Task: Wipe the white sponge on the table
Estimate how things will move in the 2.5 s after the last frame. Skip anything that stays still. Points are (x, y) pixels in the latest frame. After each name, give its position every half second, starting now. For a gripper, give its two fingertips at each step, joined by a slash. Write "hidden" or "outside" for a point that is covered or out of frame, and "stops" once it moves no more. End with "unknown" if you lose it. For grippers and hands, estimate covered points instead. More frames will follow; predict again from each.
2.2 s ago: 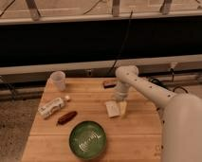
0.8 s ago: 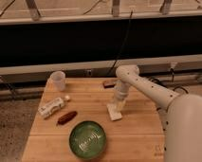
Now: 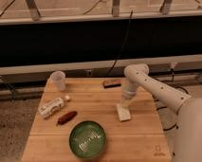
white sponge: (123, 113) (119, 110) (115, 107) (109, 112) (114, 116) (123, 113)
robot's right gripper: (122, 106)/(122, 105) (123, 101)/(123, 100) (113, 102)/(113, 101) (106, 106)/(105, 105) (111, 110)/(111, 109) (120, 107)/(120, 106)

